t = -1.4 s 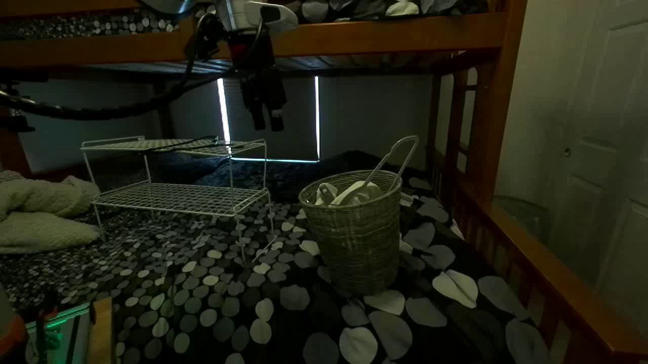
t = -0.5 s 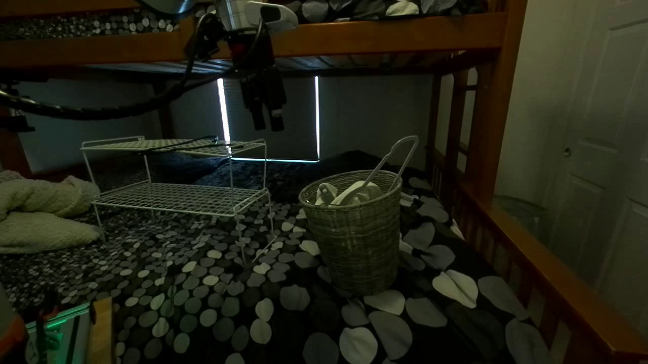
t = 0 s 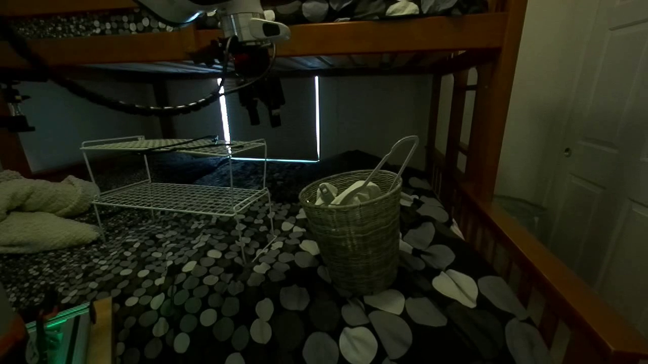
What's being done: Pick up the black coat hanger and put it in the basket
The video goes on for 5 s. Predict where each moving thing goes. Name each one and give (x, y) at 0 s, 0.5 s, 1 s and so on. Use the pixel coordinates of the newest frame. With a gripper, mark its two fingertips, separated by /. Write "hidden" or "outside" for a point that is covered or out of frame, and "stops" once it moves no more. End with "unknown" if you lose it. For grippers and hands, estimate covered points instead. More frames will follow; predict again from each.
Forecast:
gripper: (277, 127)/(258, 125) (263, 124)/(245, 122) (258, 119)/(243, 117) (222, 122)/(210, 120) (180, 126)/(178, 123) (183, 126)/(176, 123) (194, 128)/(182, 122) (202, 141)/(192, 136) (208, 145)/(198, 139) (212, 148)/(204, 145) (206, 145)/(197, 143)

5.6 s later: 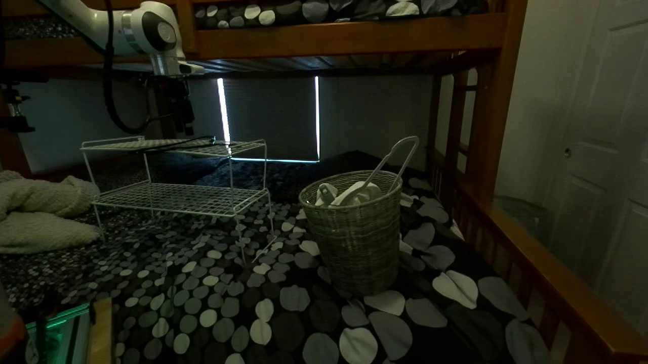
black coat hanger: (186, 146) (186, 146) (186, 146) (187, 146) (186, 140) (184, 123) (191, 114) (214, 105) (253, 98) (288, 100) (357, 114)
gripper: (192, 134)/(183, 131) (201, 138)/(192, 135) (205, 146)/(197, 144) (200, 147)/(199, 147) (200, 144)/(199, 144) (196, 122)/(195, 122) (195, 117)/(194, 117) (212, 113)/(212, 112) (251, 106)/(252, 104) (266, 106)/(267, 105) (339, 127)/(341, 125)

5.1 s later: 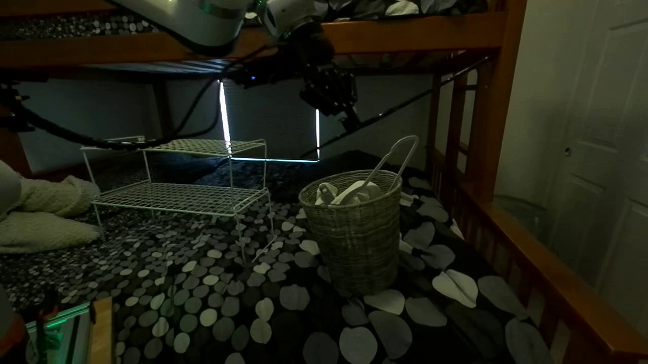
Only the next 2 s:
black coat hanger: (376, 118) (405, 114) (397, 124) (386, 135) (375, 147)
gripper: (356, 131)/(358, 130) (381, 130)/(383, 130) (343, 123)/(345, 123) (373, 125)/(374, 126) (369, 141)/(370, 142)

